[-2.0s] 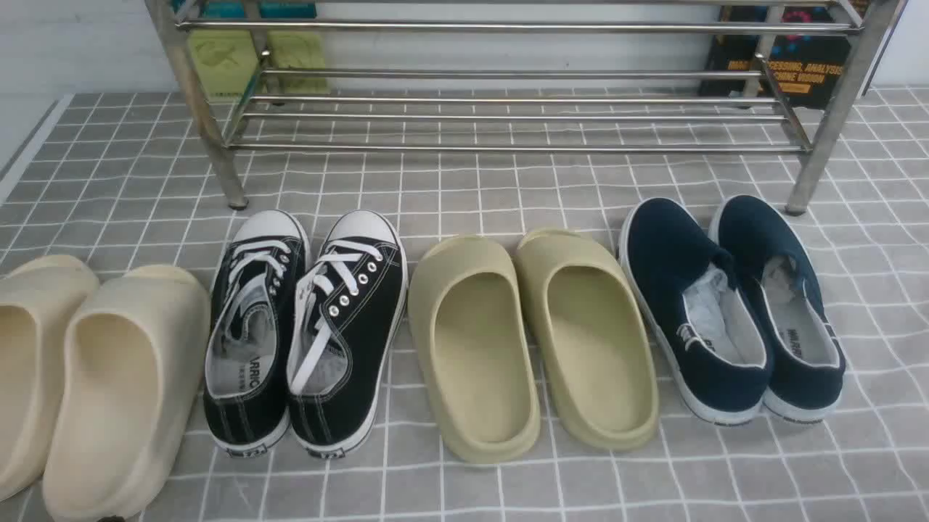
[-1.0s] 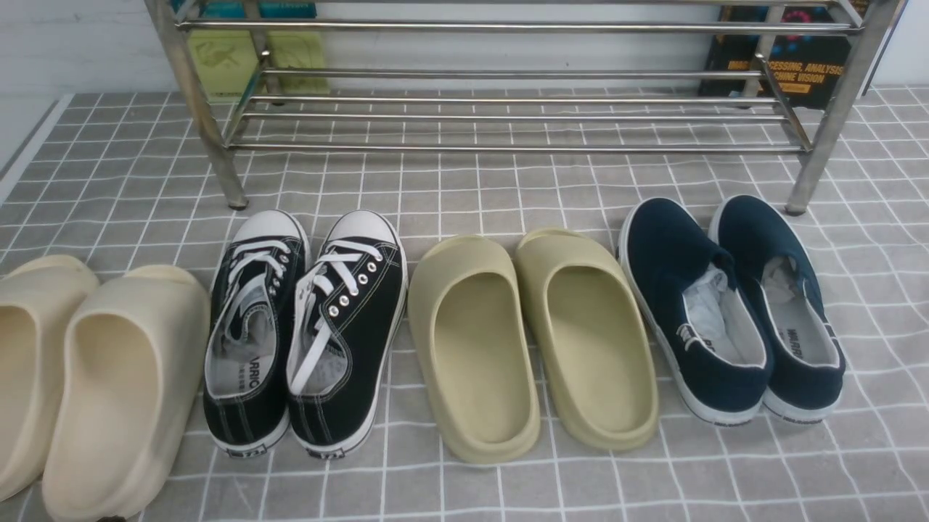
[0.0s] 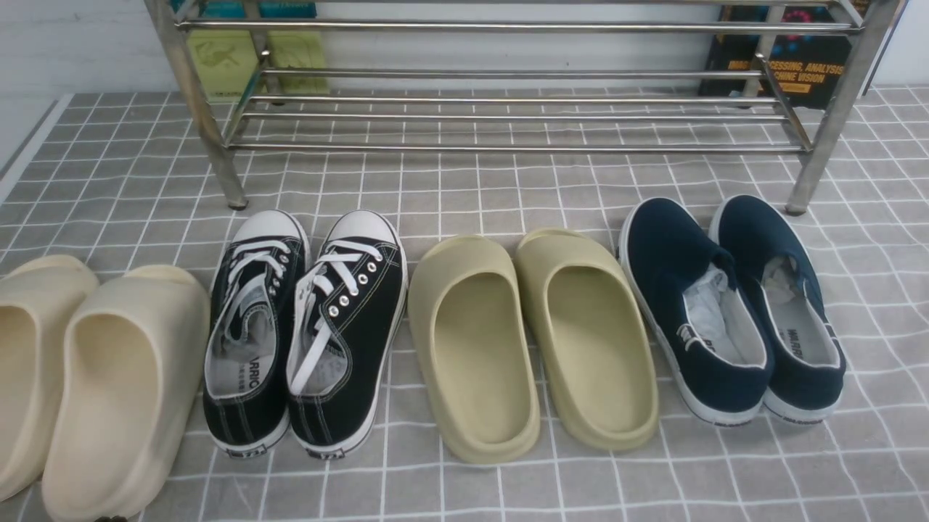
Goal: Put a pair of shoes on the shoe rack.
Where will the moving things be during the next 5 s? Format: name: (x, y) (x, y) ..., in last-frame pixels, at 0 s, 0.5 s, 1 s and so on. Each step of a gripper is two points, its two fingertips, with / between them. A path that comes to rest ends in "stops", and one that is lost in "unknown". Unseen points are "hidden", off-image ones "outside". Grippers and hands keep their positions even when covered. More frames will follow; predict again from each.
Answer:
navy slip-on shoe: (695, 309) (695, 309) (695, 309) (695, 309) (697, 302) (688, 253) (686, 178) (696, 136) (669, 112) (625, 100) (608, 106)
olive green slipper: (588, 336) (588, 336) (588, 336) (588, 336) (587, 334) (603, 318) (614, 307) stops
robot's right gripper: outside outside outside (711, 311)/(752, 299) (670, 334)/(676, 332) (676, 215)/(683, 213) (681, 132)/(689, 128) (673, 121)/(680, 116) (662, 59)/(669, 54) (616, 94)/(622, 89) (587, 100)/(616, 87)

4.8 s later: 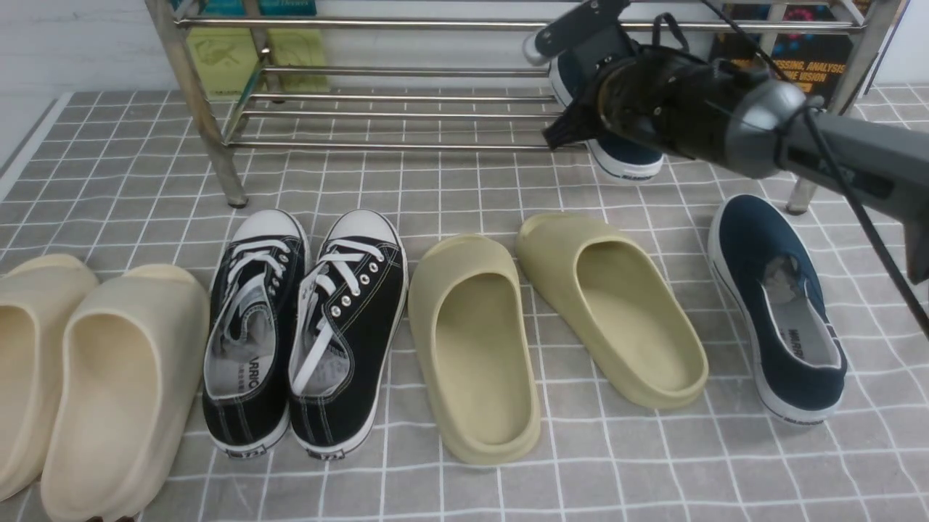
navy slip-on shoe: (778, 307) (778, 307) (778, 307) (778, 307) (776, 210) (767, 129) (732, 114) (697, 99) (697, 99) (694, 101) (689, 105)
robot's right gripper: (597, 102)/(606, 97) (613, 105)/(675, 81) (726, 59)/(796, 34) (757, 331)/(801, 324) (798, 300)/(802, 300) (738, 164)/(741, 163) (676, 128)/(681, 126) (676, 113)/(732, 100) (712, 126)/(718, 124) (641, 163)/(641, 163) (660, 142)/(661, 142)

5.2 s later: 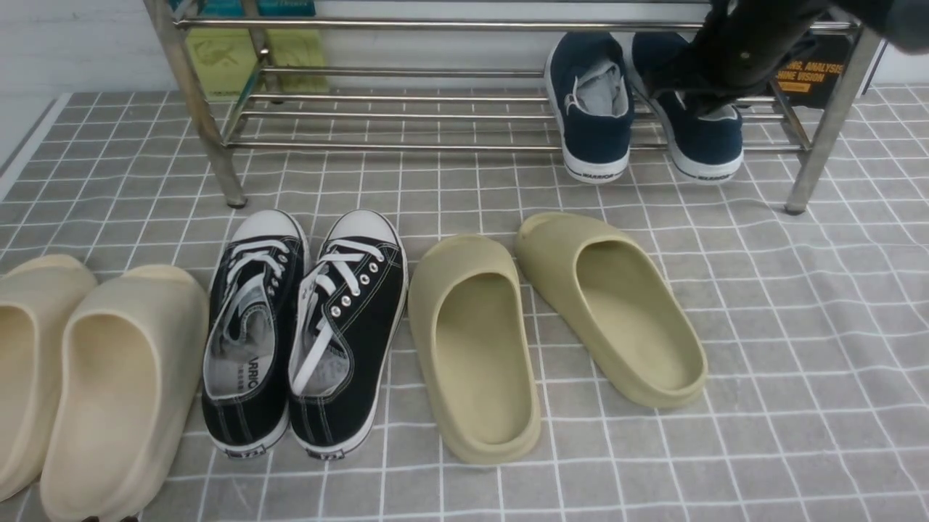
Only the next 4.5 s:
robot's right gripper: (688, 112)/(700, 108) (781, 14)/(816, 4) outside outside outside outside outside stops

